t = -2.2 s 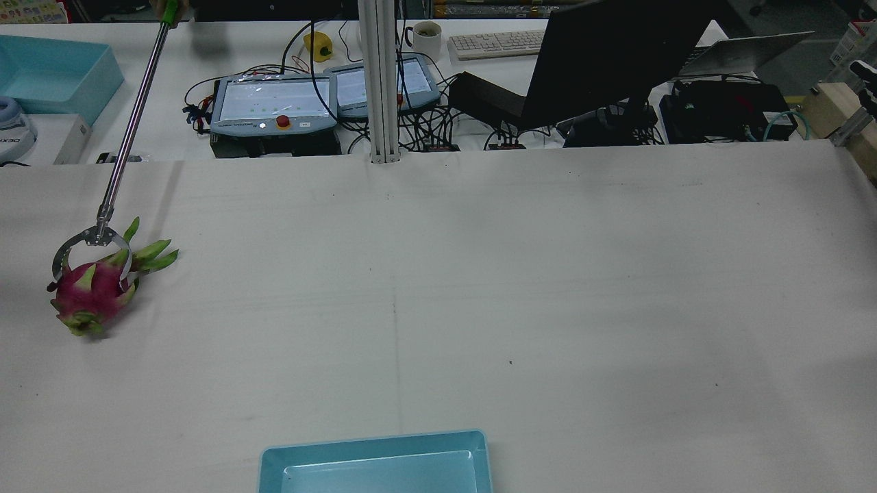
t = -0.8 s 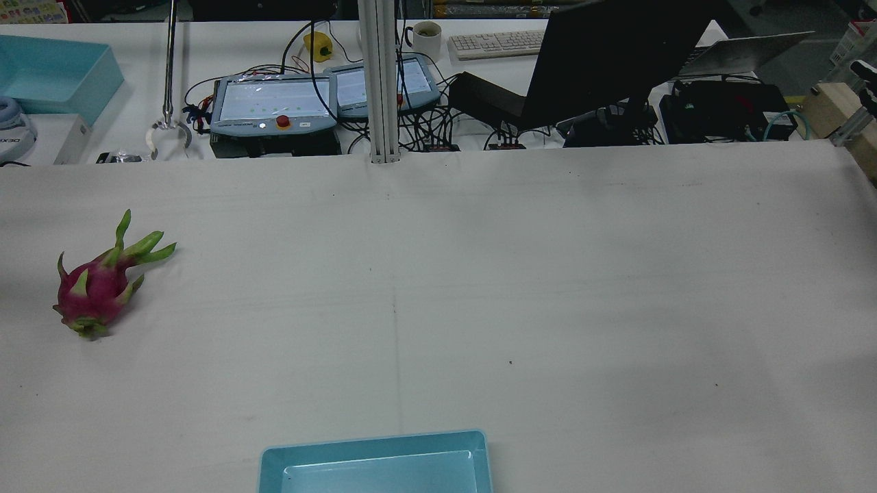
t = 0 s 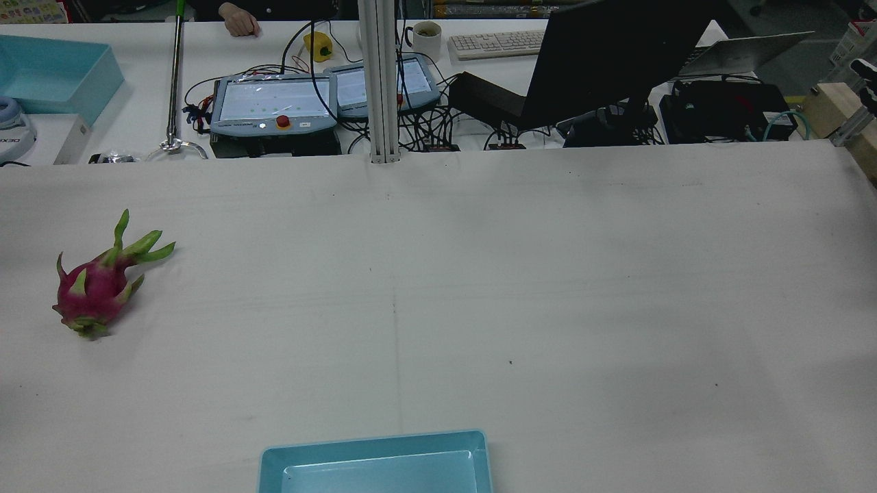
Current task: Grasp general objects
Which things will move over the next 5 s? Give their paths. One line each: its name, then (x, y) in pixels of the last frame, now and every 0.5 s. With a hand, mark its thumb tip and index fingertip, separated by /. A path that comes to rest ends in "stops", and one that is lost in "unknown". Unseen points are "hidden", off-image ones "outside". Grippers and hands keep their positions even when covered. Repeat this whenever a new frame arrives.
white five-fingered robot hand (left): outside outside (27, 264)/(72, 137) (24, 284)/(69, 163) (17, 294)/(64, 174) (24, 300)/(63, 180) (50, 315)/(68, 191) (80, 322)/(95, 197) (104, 321)/(116, 202) (91, 334)/(103, 218) (104, 336)/(105, 231)

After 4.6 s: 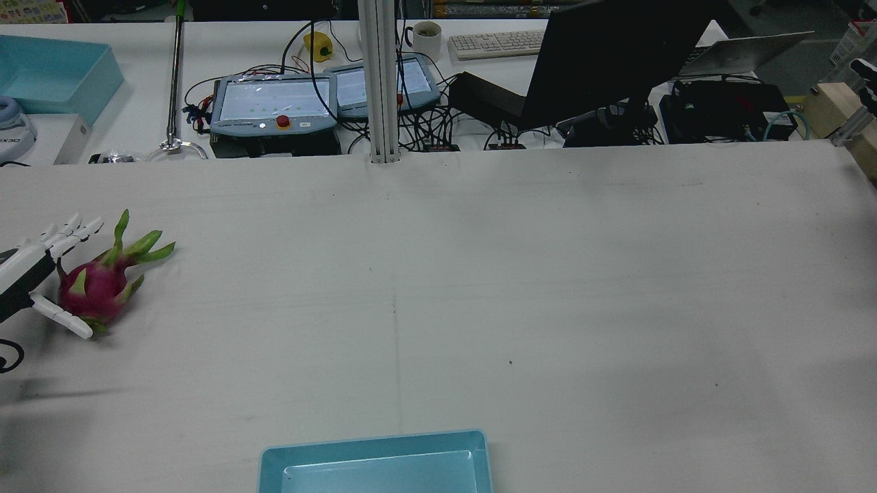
pink dragon fruit: (101, 283) (111, 282) (119, 281) (115, 282) (114, 282) (135, 269) (161, 252) (199, 233) (221, 262) (257, 324) (324, 408)
white five-fingered robot hand (left): (89, 336)/(101, 220) (106, 336)/(106, 233) (119, 337)/(110, 242) (114, 335)/(114, 250) (110, 335)/(116, 252) (129, 321)/(141, 238) (152, 304)/(172, 221) (178, 284)/(219, 197) (187, 314)/(250, 226) (210, 377)/(293, 290) (264, 457)/(366, 375)

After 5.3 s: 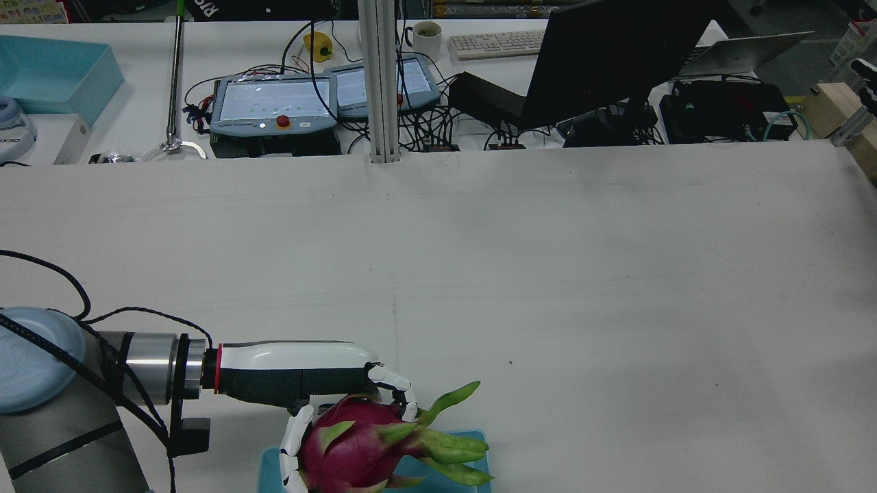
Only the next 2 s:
pink dragon fruit: (367, 448) (404, 466) (424, 470) (430, 481) (434, 490)
white five-fingered robot hand (left): (299, 492)/(410, 415) (329, 492)/(445, 436) (344, 492)/(464, 441) (344, 492)/(478, 440) (341, 492)/(492, 434)

